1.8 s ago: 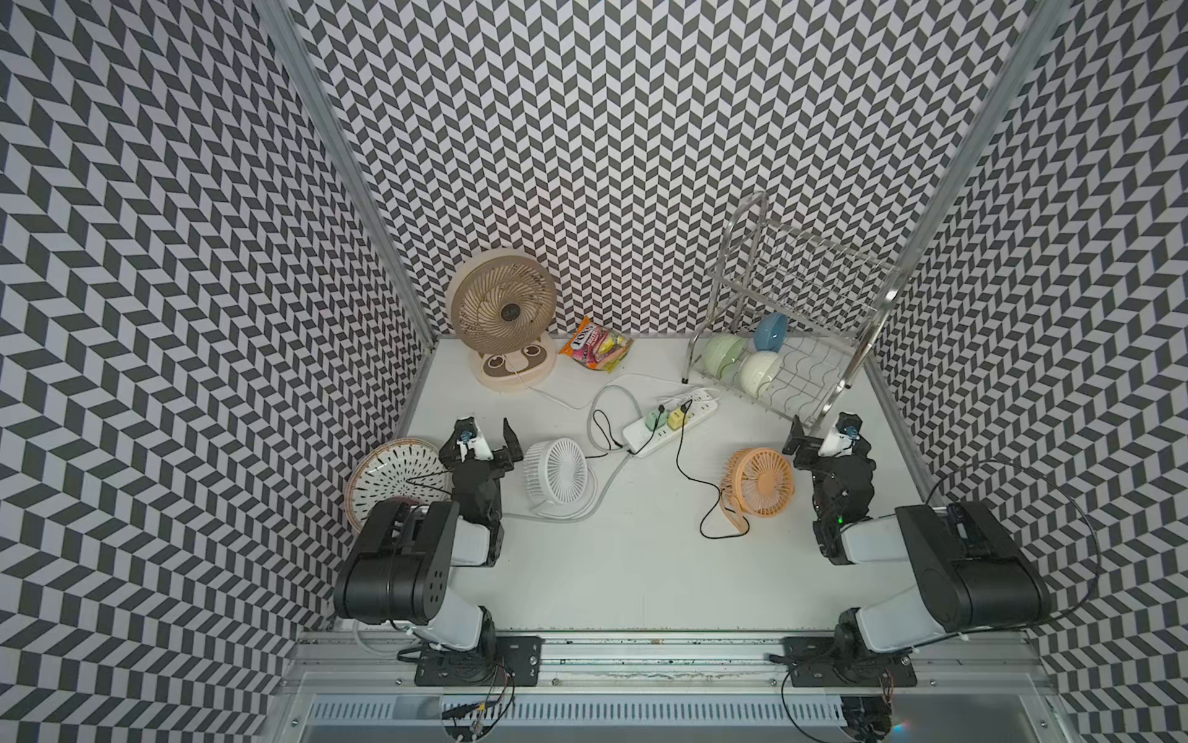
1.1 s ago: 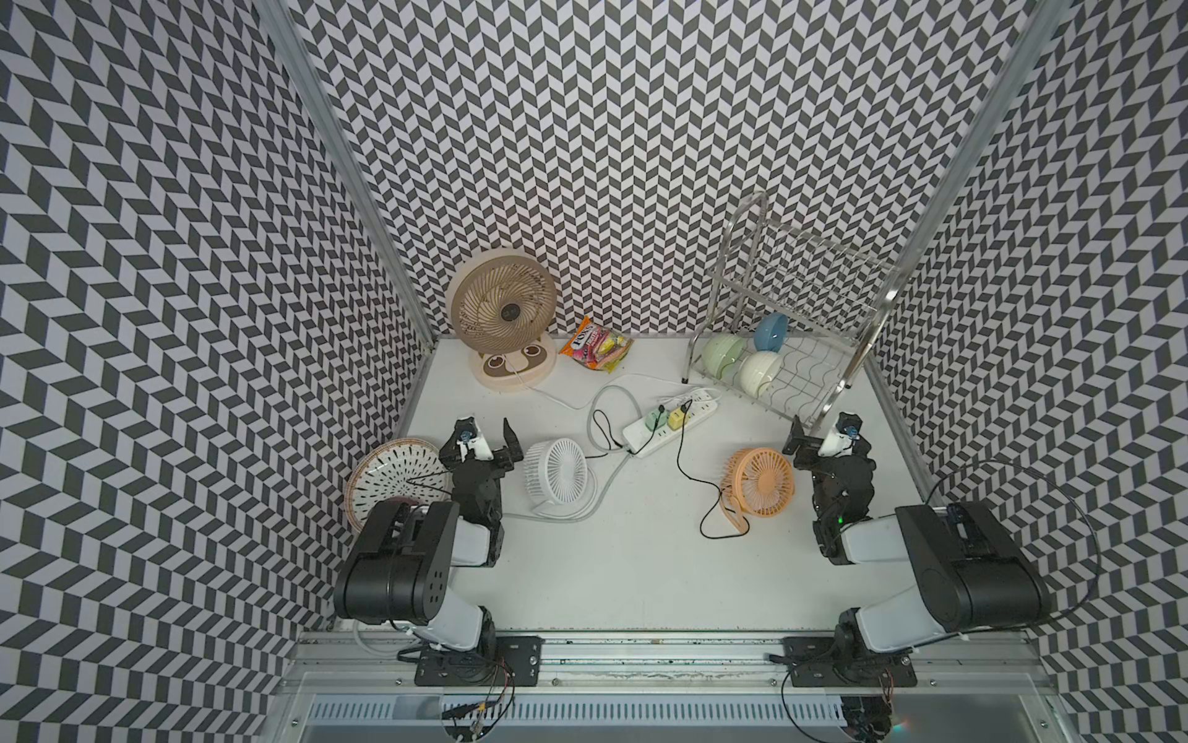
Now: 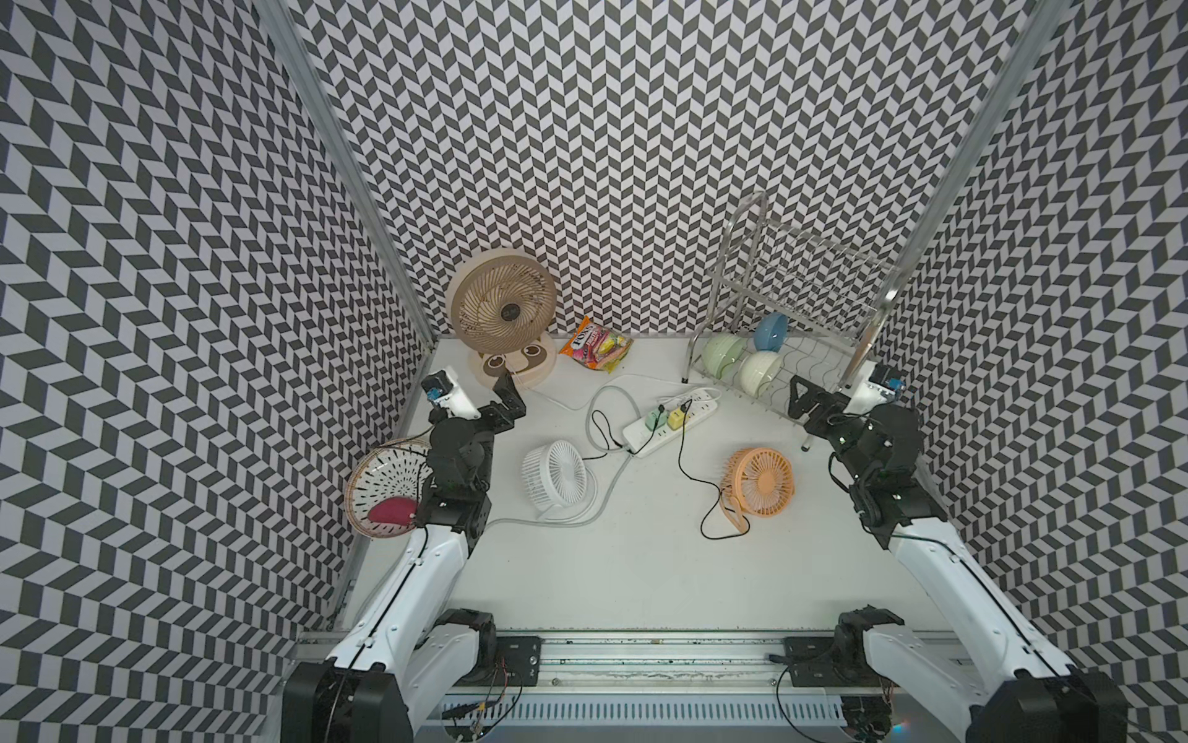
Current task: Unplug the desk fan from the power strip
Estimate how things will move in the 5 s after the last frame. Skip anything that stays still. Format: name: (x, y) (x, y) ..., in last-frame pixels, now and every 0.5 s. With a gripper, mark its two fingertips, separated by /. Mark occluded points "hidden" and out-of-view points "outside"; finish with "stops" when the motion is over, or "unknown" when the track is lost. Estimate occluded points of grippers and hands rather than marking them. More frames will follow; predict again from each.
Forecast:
small white fan: (555, 474) (555, 474) (560, 472) (561, 467) (558, 459) (537, 449) (526, 446) (524, 444) stops
robot's left gripper: (461, 387)/(508, 370) (561, 417)/(605, 409) (537, 482)/(581, 467) (533, 485)/(572, 471) (526, 473)/(557, 461) (499, 446)/(529, 433) (486, 423)/(533, 408) (514, 428)/(560, 418) (532, 432)/(575, 425) (560, 432)/(600, 427) (565, 428)/(604, 424)
robot's right gripper: (791, 379)/(829, 394) (732, 401)/(772, 408) (727, 406)/(769, 413) (728, 406)/(770, 412) (728, 406)/(770, 412) (725, 406)/(767, 411) (674, 418)/(716, 415) (647, 397)/(692, 402) (658, 394)/(700, 403) (671, 397)/(697, 404) (671, 409)/(690, 413)

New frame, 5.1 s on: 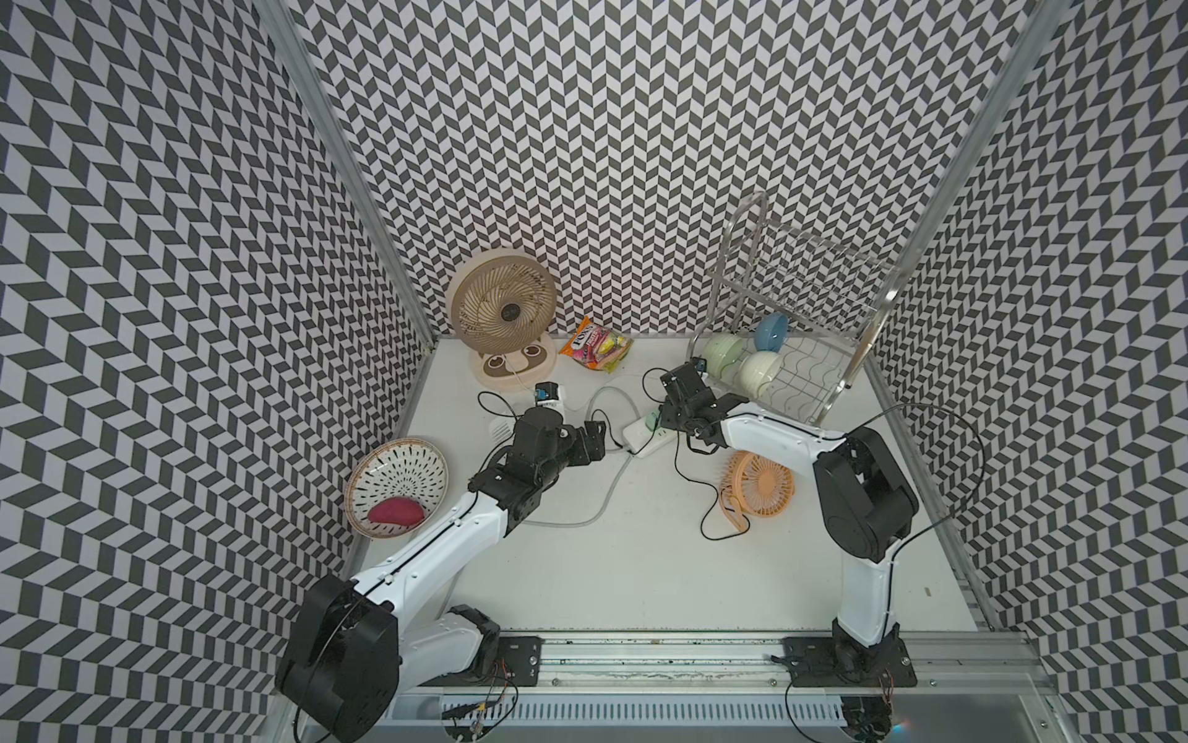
white power strip: (668, 422) (665, 420) (662, 430) (660, 436) (659, 437) (660, 437) (661, 437) (661, 444) (676, 477) (681, 485) (681, 489)
yellow plug adapter: hidden hidden hidden (674, 429) (676, 428) (676, 428) (676, 429) (676, 427) (691, 466) (696, 476) (698, 481)
green plug adapter: (653, 420) (651, 420) (655, 437) (657, 443) (658, 442) (658, 442) (659, 442) (661, 444) (679, 490) stops
white plug adapter: hidden hidden (674, 399) (673, 399) (672, 399) (673, 399) (674, 399) (670, 403) (676, 435) (683, 440) (683, 444)
robot's left gripper: (565, 428)/(604, 424) (564, 428)/(603, 424) (567, 431)/(605, 426) (588, 448)/(624, 443) (618, 467)/(645, 472) (629, 478)/(653, 491) (635, 488)/(648, 496) (646, 487)/(649, 489) (669, 542)/(673, 544) (676, 543)/(708, 571) (623, 453)/(650, 453)
robot's right gripper: (670, 409)/(688, 413) (667, 408)/(683, 409) (668, 444)/(681, 440) (664, 466)/(690, 454) (697, 429)/(731, 423) (716, 419)/(751, 418) (716, 420)/(751, 419) (716, 420)/(751, 419) (719, 422)/(753, 421) (707, 426)/(742, 424) (678, 450)/(711, 448)

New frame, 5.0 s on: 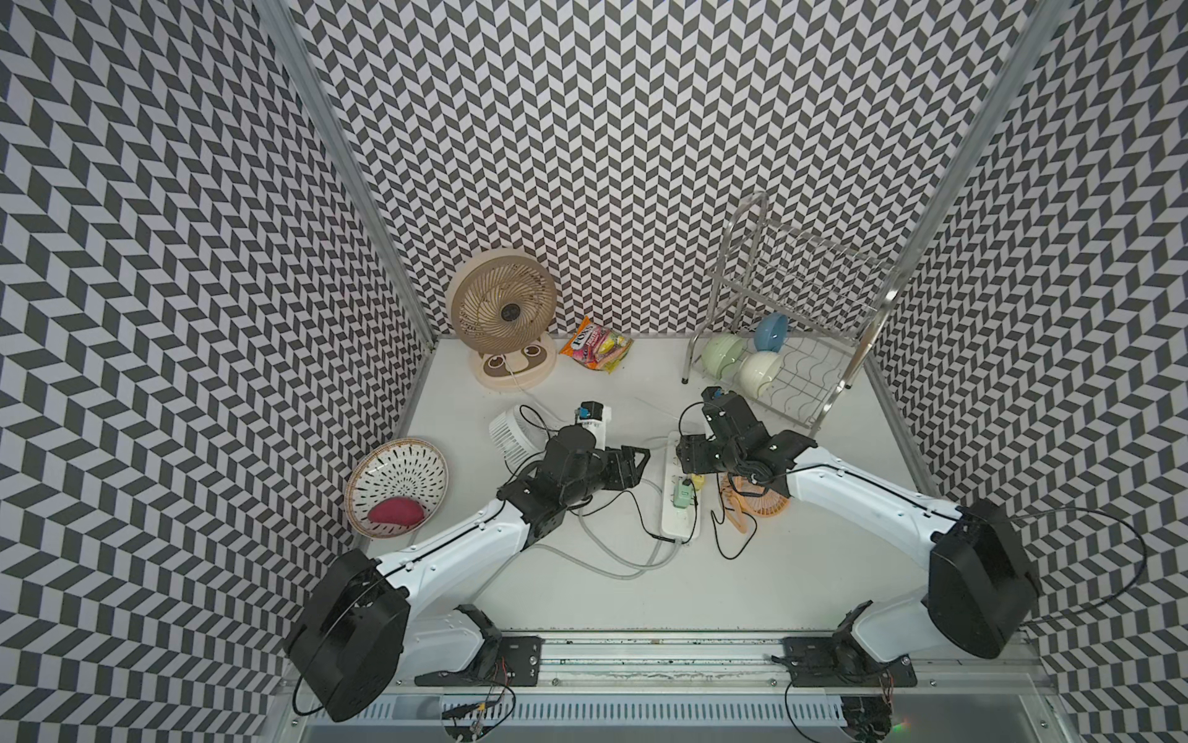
white power strip: (681, 489) (681, 489) (667, 493) (648, 500) (643, 502) (640, 502) (641, 501) (644, 499) (649, 497) (657, 496) (659, 496)
green plug adapter: (683, 494) (683, 494) (672, 499) (656, 506) (652, 508) (648, 511) (649, 510) (653, 508) (658, 507) stops
white plug adapter: (683, 444) (683, 444) (660, 449) (628, 456) (621, 457) (616, 459) (617, 458) (621, 456) (626, 455) stops
robot's left gripper: (623, 453)/(650, 453) (619, 462)/(644, 458) (617, 464)/(642, 460) (610, 488)/(634, 481) (617, 498)/(637, 491) (617, 502)/(633, 494) (619, 501)/(634, 494) (622, 497)/(636, 491) (626, 496)/(640, 491) stops
robot's right gripper: (678, 450)/(711, 448) (688, 467)/(711, 467) (685, 474)/(699, 474) (651, 483)/(662, 480) (645, 485)/(655, 481) (642, 486)/(652, 480) (644, 483)/(655, 478) (651, 479)/(662, 474) (653, 479)/(664, 474) (662, 479)/(673, 474) (663, 477)/(675, 473)

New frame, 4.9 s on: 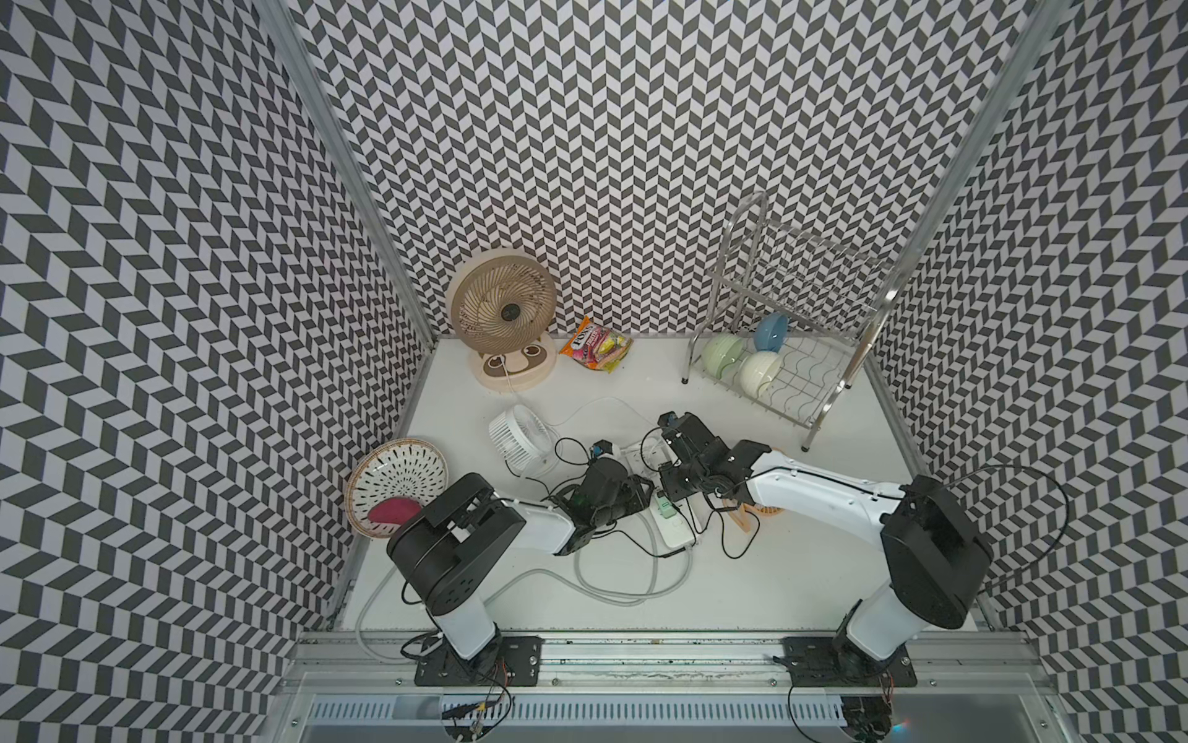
small orange fan: (755, 487) (755, 487) (755, 487) (755, 487) (755, 487) (771, 483) (798, 478) (819, 474) stops
robot's right gripper: (661, 479)/(672, 474) (660, 480)/(671, 475) (654, 477)/(664, 471) (640, 461)/(650, 456) (700, 441)/(711, 440) (731, 475)/(743, 476) (748, 478)/(776, 482) (673, 481)/(708, 470) (652, 503)/(677, 492) stops

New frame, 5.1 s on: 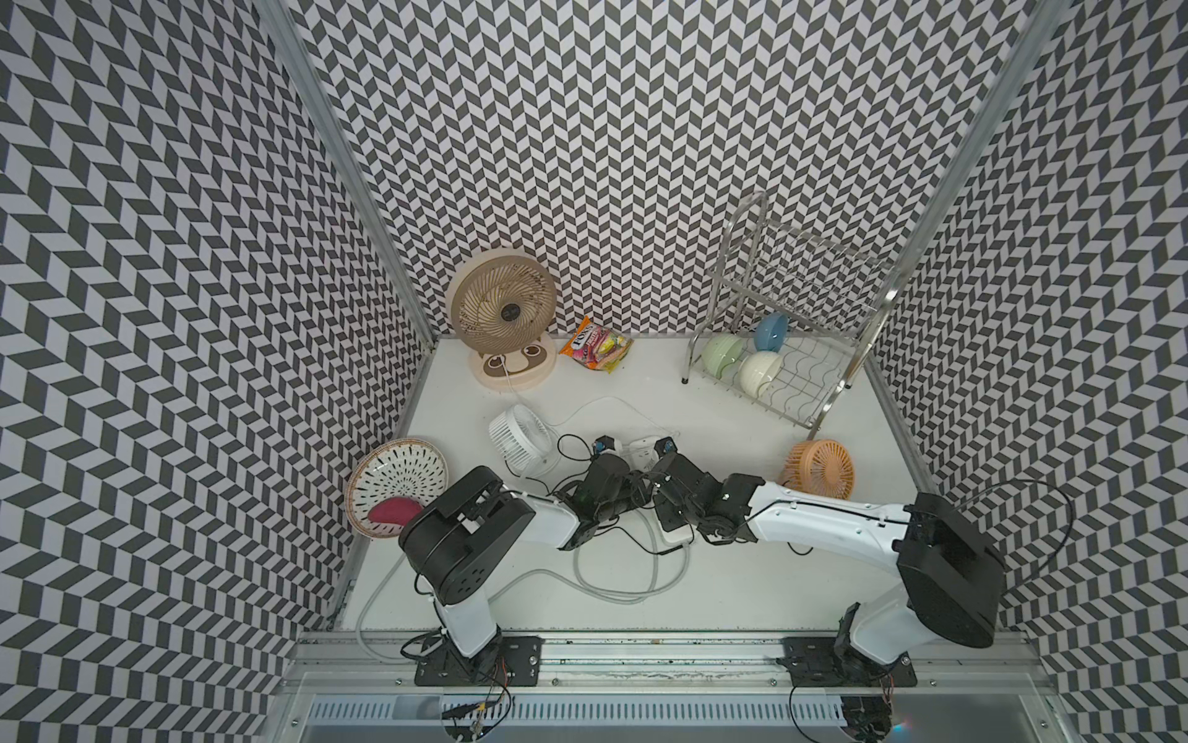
robot's left gripper: (639, 490)/(652, 486) (640, 492)/(654, 488) (645, 495)/(658, 490) (644, 493)/(657, 489) (646, 491)/(659, 487) (646, 491)/(660, 486) (646, 491)/(660, 487) (638, 496)/(652, 492) (617, 493)/(632, 486) (609, 489)/(624, 481) (609, 488)/(626, 479)
robot's right gripper: (661, 500)/(672, 495) (663, 503)/(674, 498) (671, 504)/(682, 500) (672, 491)/(684, 487) (715, 523)/(727, 522) (707, 565)/(732, 566) (708, 539)/(739, 540) (654, 474)/(682, 470) (644, 478)/(664, 473) (647, 469)/(659, 466) (651, 471)/(655, 469)

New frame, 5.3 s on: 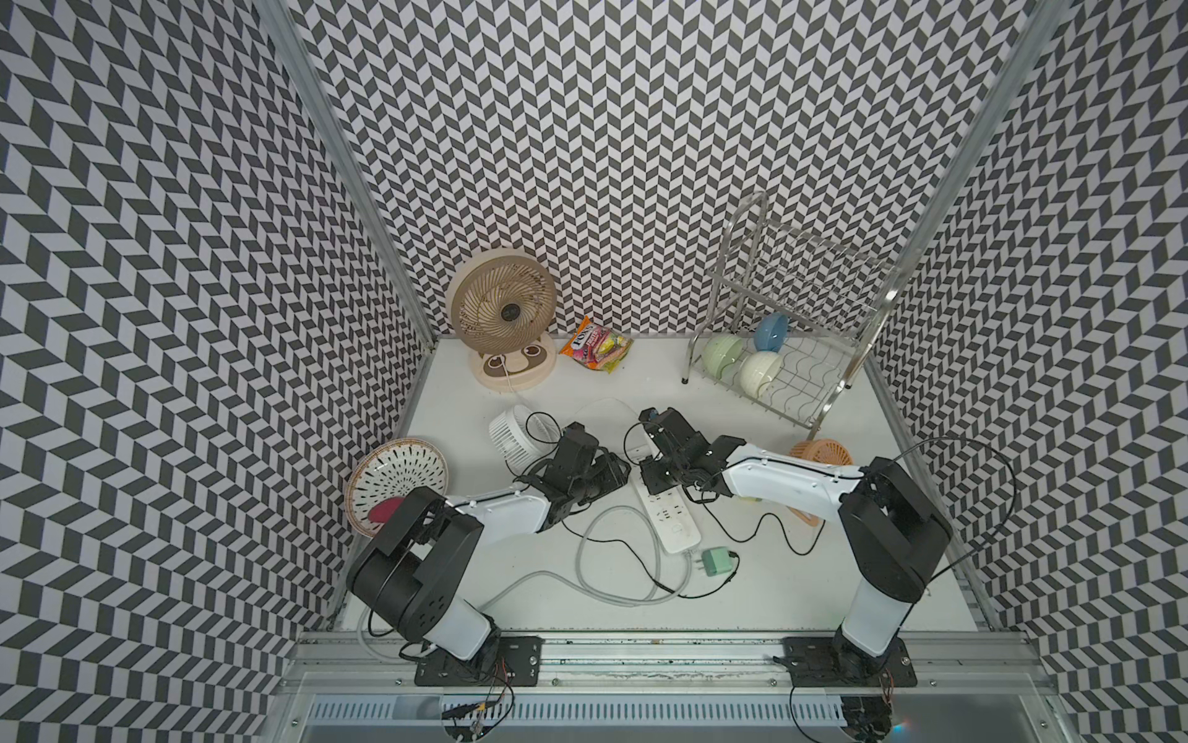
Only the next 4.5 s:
robot's right gripper: (644, 472)/(648, 471) (641, 473)/(644, 471) (640, 468)/(644, 467) (639, 467)/(642, 466) (637, 468)/(641, 466) (638, 466)/(642, 464) (639, 465)/(643, 463) (641, 456)/(644, 455) (636, 394)/(640, 393) (610, 403)/(625, 399)

